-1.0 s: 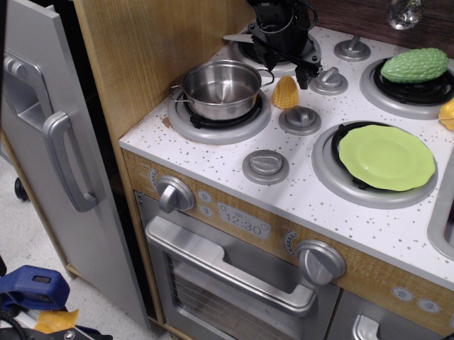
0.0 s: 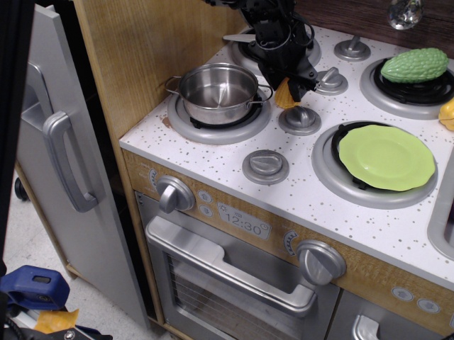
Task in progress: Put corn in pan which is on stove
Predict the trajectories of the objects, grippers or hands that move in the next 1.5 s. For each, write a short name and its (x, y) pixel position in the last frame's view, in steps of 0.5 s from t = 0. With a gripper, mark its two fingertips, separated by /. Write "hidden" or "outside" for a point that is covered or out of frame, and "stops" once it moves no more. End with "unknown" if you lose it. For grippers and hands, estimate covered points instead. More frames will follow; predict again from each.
yellow toy corn: (287, 93) (283, 78) (261, 45) (242, 51)
black robot gripper: (275, 89)/(297, 101) (273, 72)/(293, 85) (253, 40)/(271, 55) (233, 46)/(252, 62)

